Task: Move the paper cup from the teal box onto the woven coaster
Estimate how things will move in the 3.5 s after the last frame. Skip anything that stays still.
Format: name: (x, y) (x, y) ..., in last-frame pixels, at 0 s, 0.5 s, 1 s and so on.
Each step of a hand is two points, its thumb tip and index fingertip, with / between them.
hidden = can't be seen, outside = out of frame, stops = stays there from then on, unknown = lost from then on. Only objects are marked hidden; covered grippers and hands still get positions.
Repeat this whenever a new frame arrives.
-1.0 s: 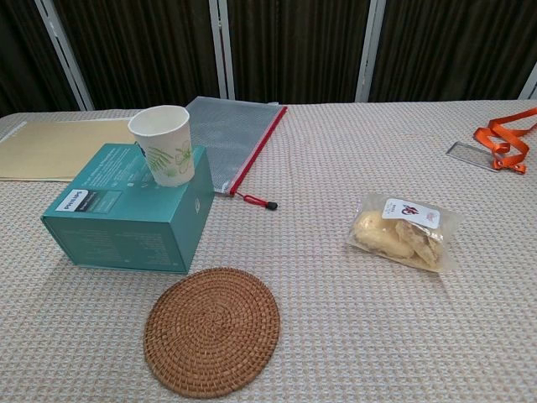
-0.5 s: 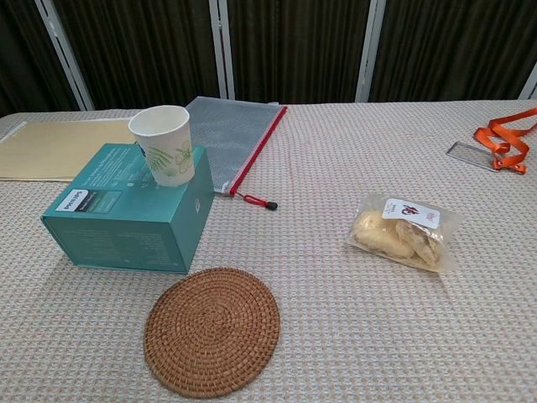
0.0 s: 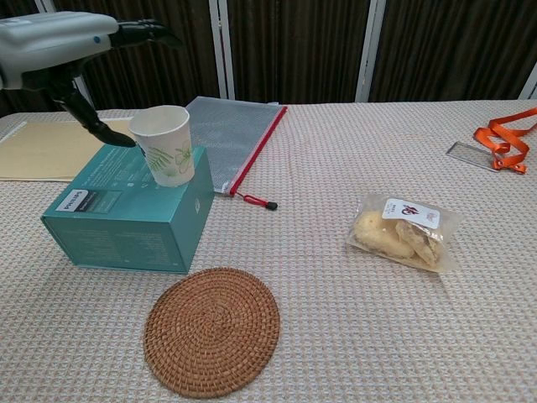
white paper cup with green leaf print: (165, 146) (165, 145) (170, 136) (189, 148) (213, 265) (195, 295) (206, 294) (203, 294)
silver and black robot hand: (134, 144)/(182, 46) (154, 164)/(199, 99) (165, 158)/(193, 107) (182, 173)/(212, 111) (196, 297)/(250, 247) (176, 324)/(227, 284) (178, 319)/(284, 223) (77, 123)/(92, 0)

